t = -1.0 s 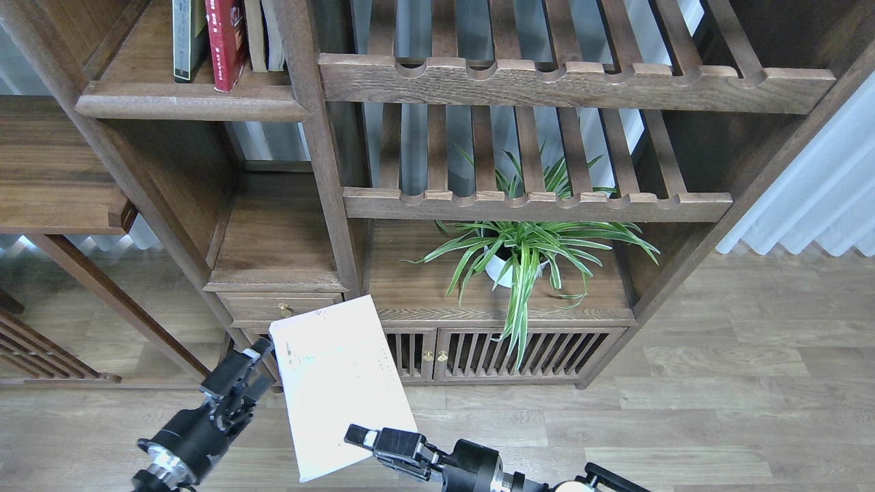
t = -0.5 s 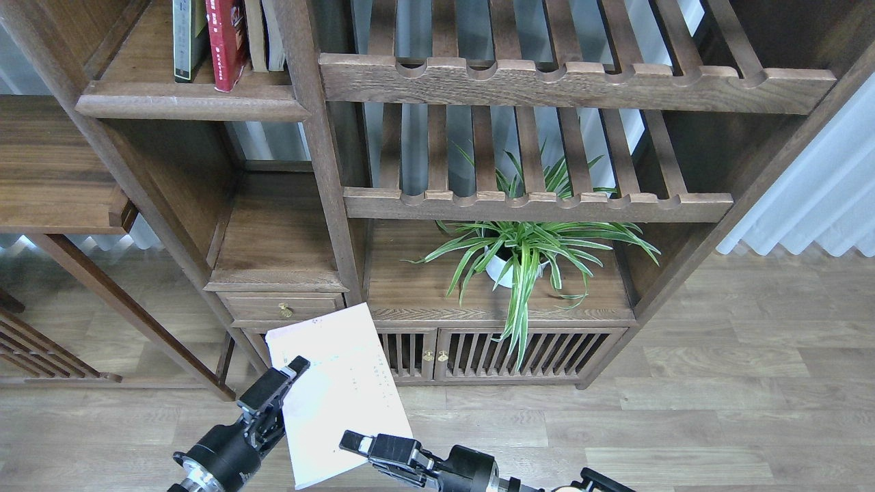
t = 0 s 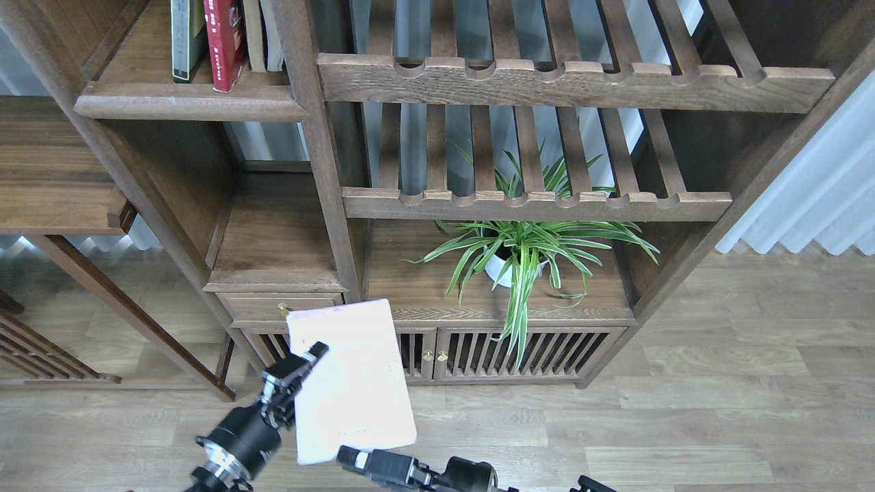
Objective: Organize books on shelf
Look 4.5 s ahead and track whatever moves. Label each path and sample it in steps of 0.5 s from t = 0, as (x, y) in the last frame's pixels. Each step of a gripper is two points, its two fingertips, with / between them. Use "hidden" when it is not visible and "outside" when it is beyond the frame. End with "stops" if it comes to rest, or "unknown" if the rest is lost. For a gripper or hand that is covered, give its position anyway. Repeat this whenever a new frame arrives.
white paperback book: (351, 381) (126, 161) (61, 45) hidden hidden hidden (133, 7) (143, 4) (141, 21) (137, 33)
robot's left gripper: (330, 344)/(330, 344) (108, 135)/(108, 135) outside outside outside outside outside outside outside outside
robot's right gripper: (364, 427)/outside (373, 429)/outside (377, 432)/outside (380, 426)/outside (394, 379)/(364, 440) (442, 253)/(392, 292) (445, 251)/(394, 289) (445, 252)/(394, 289) (446, 254)/(395, 291) (442, 261)/(392, 299)

